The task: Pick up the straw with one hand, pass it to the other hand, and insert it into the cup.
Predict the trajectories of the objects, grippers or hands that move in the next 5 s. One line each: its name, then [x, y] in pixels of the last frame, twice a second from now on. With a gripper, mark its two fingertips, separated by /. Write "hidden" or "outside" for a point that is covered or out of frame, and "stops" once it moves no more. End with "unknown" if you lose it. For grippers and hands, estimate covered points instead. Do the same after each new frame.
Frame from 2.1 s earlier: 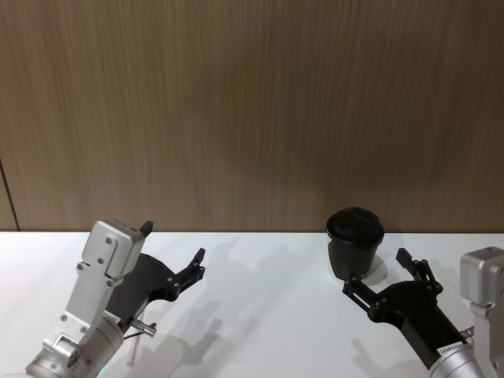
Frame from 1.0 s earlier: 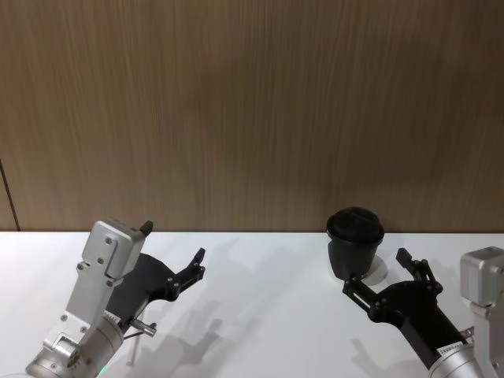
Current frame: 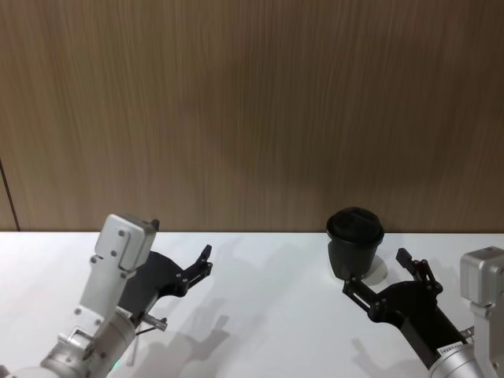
robot's left gripper: [157, 222]/[208, 247] [149, 222]/[202, 241] [123, 235]/[178, 250] [107, 255]/[160, 265] [104, 283]/[157, 289] [101, 300]/[154, 305] [102, 298]/[155, 306] [109, 311]/[160, 316] [116, 313]/[166, 317] [121, 312]/[169, 316] [123, 312]/[170, 317]

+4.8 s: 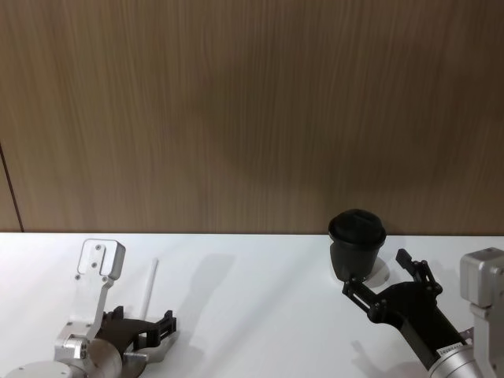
robot's left gripper: [123, 312]/[169, 316] [123, 312]/[172, 317] [124, 313]/[171, 318] [125, 313]/[170, 318] [127, 313]/[168, 318] [130, 314]/[166, 317] [132, 314]/[163, 317] [135, 314]/[161, 317] [137, 315]/[158, 317] [139, 315]/[155, 317] [141, 316]/[153, 317]

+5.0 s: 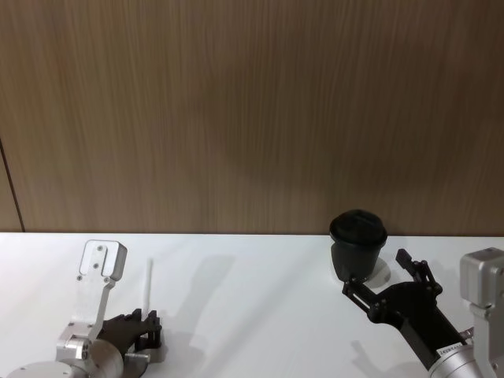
white straw: [146, 310] [150, 310] [153, 309] [153, 309] [160, 295] [177, 268] [207, 240] [237, 222] [255, 212] [262, 208] [265, 207]
robot's left gripper: [141, 316]/[153, 317] [143, 316]/[150, 317] [145, 317]/[148, 317] [145, 317]/[147, 317] [151, 307]/[153, 308] [165, 274]/[167, 275] [192, 249]/[194, 250] [222, 230]/[223, 231] [239, 221]/[241, 223] [245, 219]/[246, 220] [246, 218]/[248, 220]
robot's right gripper: [349, 265]/[402, 251] [349, 265]/[402, 251] [349, 265]/[402, 251] [349, 265]/[401, 251] [349, 265]/[402, 251] [349, 265]/[402, 251] [349, 265]/[401, 251] [349, 265]/[402, 251] [349, 265]/[402, 251] [349, 261]/[402, 248] [346, 224]/[397, 217]

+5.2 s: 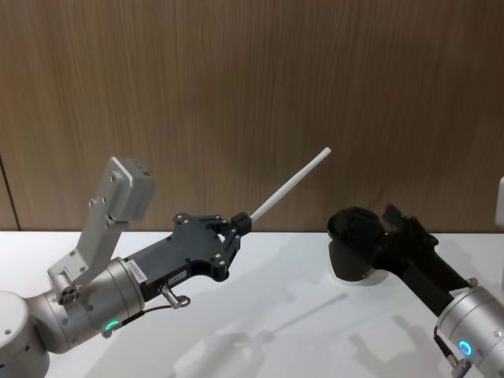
robot's right gripper: [342, 213]/[389, 208] [328, 195]/[367, 196] [317, 171]/[347, 183] [307, 167]/[335, 185] [294, 168]/[324, 188] [284, 165]/[313, 184] [282, 160]/[310, 179] [287, 162]/[304, 172] [295, 167]/[300, 169] stops

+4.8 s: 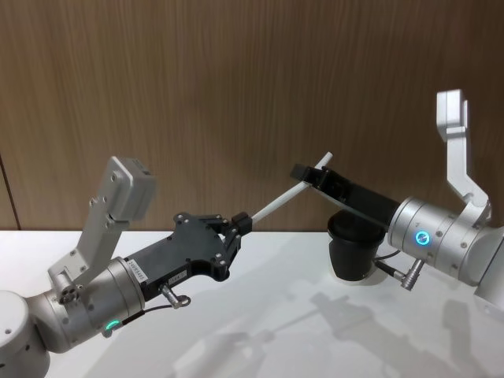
white straw: [269, 208] [269, 208] [275, 210] [283, 211] [301, 202] [328, 182] [354, 161] [377, 143] [382, 146] [382, 150] [380, 155]
robot's left gripper: [247, 218]/[249, 219] [247, 218]/[249, 219] [244, 210]/[258, 224] [236, 201]/[269, 233] [232, 198]/[272, 237] stops
robot's right gripper: [298, 168]/[300, 169] [299, 168]/[300, 169] [300, 165]/[301, 166] [303, 161]/[305, 161] [312, 152]/[314, 152] [331, 136]/[333, 135] [357, 112]/[359, 111] [378, 98]/[380, 97] [385, 101]/[387, 99] [384, 106]/[385, 105] [382, 111]/[384, 110]

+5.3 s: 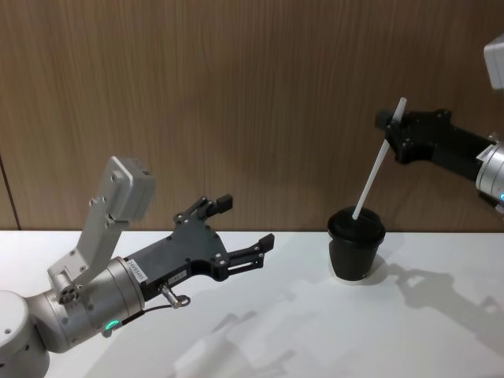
white straw: [379, 158] [376, 162] [374, 166] [372, 174] [369, 200] [349, 232] stops
robot's left gripper: [232, 198]/[272, 237] [232, 198]/[272, 237] [232, 198]/[272, 237] [232, 198]/[272, 237] [232, 198]/[272, 237] [232, 198]/[272, 237] [231, 198]/[271, 236] [239, 180]/[280, 219] [246, 148]/[292, 187] [232, 122]/[283, 156] [224, 116]/[277, 147]
robot's right gripper: [380, 114]/[381, 113] [377, 119]/[379, 118] [374, 123]/[375, 121] [372, 127]/[374, 126] [367, 130]/[373, 126] [356, 136]/[379, 120] [349, 144]/[387, 118] [353, 158]/[392, 131] [363, 164]/[403, 134] [369, 165]/[410, 132] [368, 170]/[409, 134]

